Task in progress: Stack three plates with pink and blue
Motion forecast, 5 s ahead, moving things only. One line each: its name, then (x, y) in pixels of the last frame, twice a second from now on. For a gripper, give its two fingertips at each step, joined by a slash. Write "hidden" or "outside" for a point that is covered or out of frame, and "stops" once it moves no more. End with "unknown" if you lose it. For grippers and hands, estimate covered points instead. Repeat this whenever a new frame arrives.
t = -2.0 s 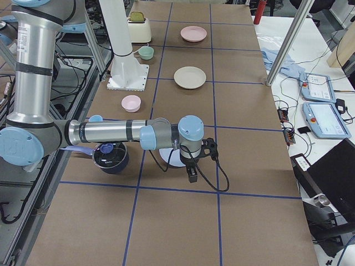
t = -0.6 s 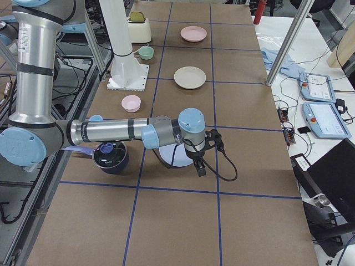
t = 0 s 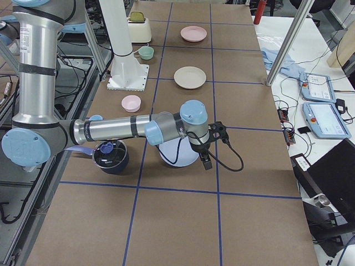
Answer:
pink plate: (194, 34) (194, 34) (194, 34) (194, 34) (194, 34) (192, 34) (192, 34) (196, 33) (196, 41) (193, 54) (191, 68)
robot's left gripper: outside outside (205, 10)/(201, 14) (200, 21)/(197, 25) (197, 26)/(195, 29) (196, 29)/(196, 29) (197, 29)/(196, 29) (200, 27)/(199, 27) (201, 36)/(201, 36) (194, 56)/(194, 56) (193, 65)/(193, 65)
robot's right gripper: (203, 142)/(210, 159) (203, 135)/(208, 151) stops

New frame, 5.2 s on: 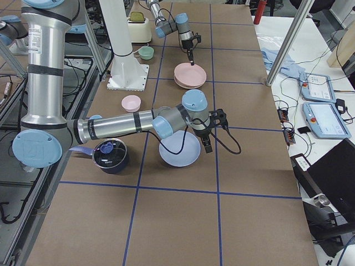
light blue plate: (180, 149) (180, 149) (180, 149) (179, 148) (179, 146) (178, 145) (182, 133) (195, 99) (206, 67) (198, 70) (192, 73)
robot's left gripper: (193, 66)/(193, 66) (194, 62)/(193, 64) (201, 42)/(197, 46) (212, 22)/(206, 27) stops
robot's right gripper: (204, 135)/(209, 151) (203, 135)/(208, 151) (198, 140)/(201, 156) (185, 146)/(186, 161) (179, 158)/(179, 171) (178, 165)/(178, 168) (187, 147)/(188, 148) (206, 109)/(206, 110) (204, 80)/(204, 81) (193, 79)/(193, 80) (189, 83)/(189, 83)

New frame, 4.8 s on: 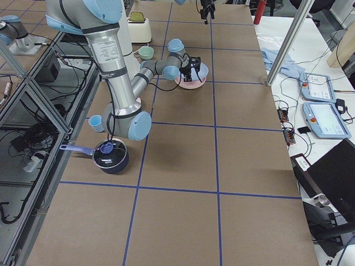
robot's left gripper: (213, 20)/(207, 25) (213, 20)/(207, 25) (213, 20)/(207, 25) (211, 20)/(205, 25) (210, 12)/(206, 18) (209, 2)/(205, 7) outside/(200, 2) outside/(195, 3) outside outside outside
robot's right gripper: (190, 82)/(190, 82) (188, 83)/(188, 84) (191, 78)/(190, 85) (204, 74)/(203, 85) (220, 89)/(224, 101) (220, 128)/(228, 143) (205, 164)/(211, 184) (197, 172)/(202, 192) stops

